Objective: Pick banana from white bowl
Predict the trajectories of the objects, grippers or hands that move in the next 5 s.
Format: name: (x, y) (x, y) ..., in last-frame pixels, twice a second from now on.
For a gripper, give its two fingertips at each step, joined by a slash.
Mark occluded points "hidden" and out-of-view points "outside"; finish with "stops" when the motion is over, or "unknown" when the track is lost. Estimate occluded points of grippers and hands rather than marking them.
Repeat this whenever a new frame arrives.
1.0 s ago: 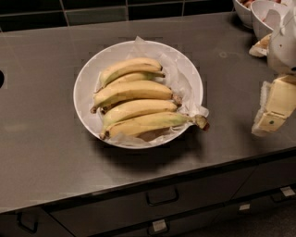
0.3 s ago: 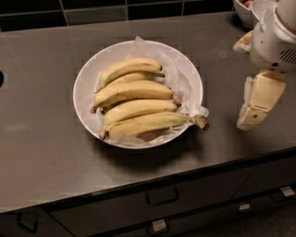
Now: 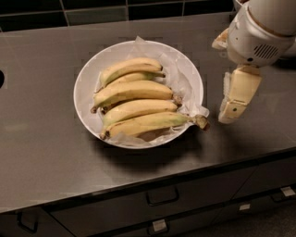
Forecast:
robot gripper: (223, 122)/(214, 46) (195, 116)/(180, 47) (175, 111)/(157, 50) (164, 108)/(143, 54) (159, 108)/(139, 58) (155, 108)/(136, 60) (153, 108)/(134, 60) (149, 105)/(135, 67) (146, 103)/(133, 69) (146, 103)/(134, 73) (146, 102)/(135, 75)

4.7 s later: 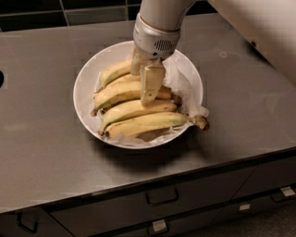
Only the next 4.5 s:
yellow banana: (130, 93) (130, 93) (130, 93) (131, 94) (131, 94) (131, 93) (131, 91) (131, 89) (131, 85) (129, 80)
robot gripper: (146, 103)/(135, 74) (146, 102)/(135, 75) (146, 100)/(136, 77) (145, 100)/(136, 81) (145, 100)/(136, 84) (146, 96)/(137, 80) (147, 93)/(138, 75) (148, 89)/(139, 71) (147, 85)/(138, 65) (145, 80)/(135, 58)

